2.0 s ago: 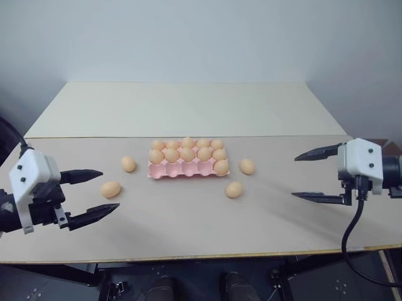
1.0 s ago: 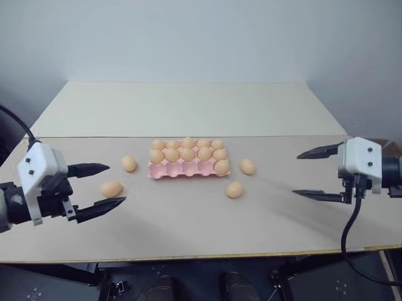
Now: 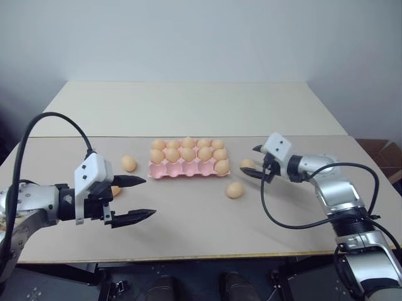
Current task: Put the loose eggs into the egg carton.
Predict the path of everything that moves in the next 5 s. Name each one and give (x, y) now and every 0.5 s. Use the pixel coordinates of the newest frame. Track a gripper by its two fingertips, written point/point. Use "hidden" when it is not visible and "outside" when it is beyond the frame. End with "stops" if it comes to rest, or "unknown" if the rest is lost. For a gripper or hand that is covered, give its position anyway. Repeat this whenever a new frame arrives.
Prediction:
brown egg: (247, 167) (246, 166) (239, 162) (213, 147) (204, 162) (203, 164) stops
brown egg: (235, 190) (234, 189) (233, 189) (231, 189) (232, 189) (232, 189) (231, 189) (232, 189) (232, 189) (226, 185) (210, 174)
left gripper: (147, 181)/(157, 211) (145, 186)/(156, 215) (137, 187)/(149, 215) (118, 189)/(132, 215) (117, 194)/(132, 221) (122, 189)/(136, 216) (126, 187)/(139, 214) (131, 186)/(143, 214) (134, 186)/(146, 214) (133, 189)/(145, 215) (130, 191)/(143, 217)
right gripper: (252, 149)/(239, 168) (247, 156)/(236, 171) (241, 154)/(232, 166) (214, 138)/(204, 154) (208, 150)/(200, 172) (242, 164)/(235, 190) (266, 177)/(260, 206) (257, 174)/(251, 202) (239, 172)/(235, 198) (225, 172)/(221, 195) (209, 163)/(205, 182)

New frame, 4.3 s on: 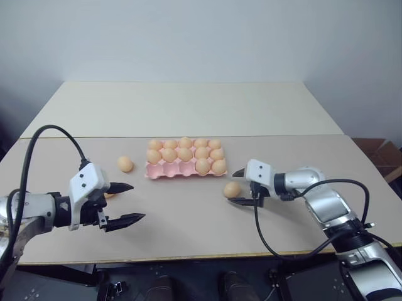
brown egg: (232, 189) (217, 179) (201, 168) (188, 159) (186, 162) (184, 166) (185, 167) (186, 167) stops
brown egg: (107, 190) (107, 190) (107, 190) (107, 190) (106, 190) (105, 191) (107, 190) (107, 190) (107, 189) (110, 190) (143, 171)
left gripper: (134, 187)/(146, 214) (132, 190)/(144, 216) (129, 193)/(142, 218) (124, 198)/(139, 223) (115, 196)/(130, 220) (105, 194)/(121, 218) (79, 182)/(100, 202) (79, 182)/(100, 200) (107, 181)/(125, 195) (114, 183)/(127, 192) (149, 163)/(159, 174)
right gripper: (232, 176)/(227, 199) (216, 167)/(211, 187) (199, 158)/(195, 175) (185, 150)/(182, 165) (220, 153)/(215, 175) (256, 156)/(249, 185) (267, 158)/(259, 187) (264, 156)/(255, 185) (264, 152)/(252, 181) (262, 149)/(249, 179) (259, 149)/(245, 178)

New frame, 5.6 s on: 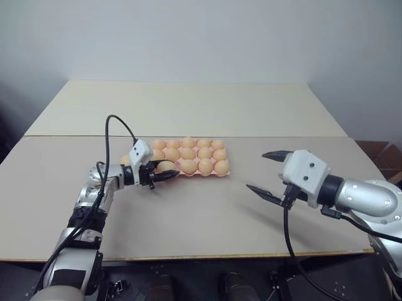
brown egg: (128, 163) hidden (126, 164) (128, 163) (130, 162) (129, 162) (131, 162) (136, 152) (145, 159) (158, 169) (154, 171)
left gripper: (171, 161)/(180, 171) (169, 150)/(179, 168) (110, 162)/(128, 179) (87, 163)/(110, 176) (106, 157)/(129, 165) (122, 156)/(143, 163) (129, 156)/(146, 161) (135, 146)/(152, 152) (146, 152)/(162, 161) (156, 152)/(171, 167) (131, 165)/(146, 184)
right gripper: (261, 156)/(246, 184) (262, 156)/(246, 184) (258, 161)/(244, 190) (251, 167)/(241, 198) (253, 167)/(242, 198) (256, 167)/(244, 196) (259, 165)/(246, 193) (262, 164)/(247, 190) (264, 166)/(248, 192) (264, 165)/(249, 191) (266, 166)/(252, 193)

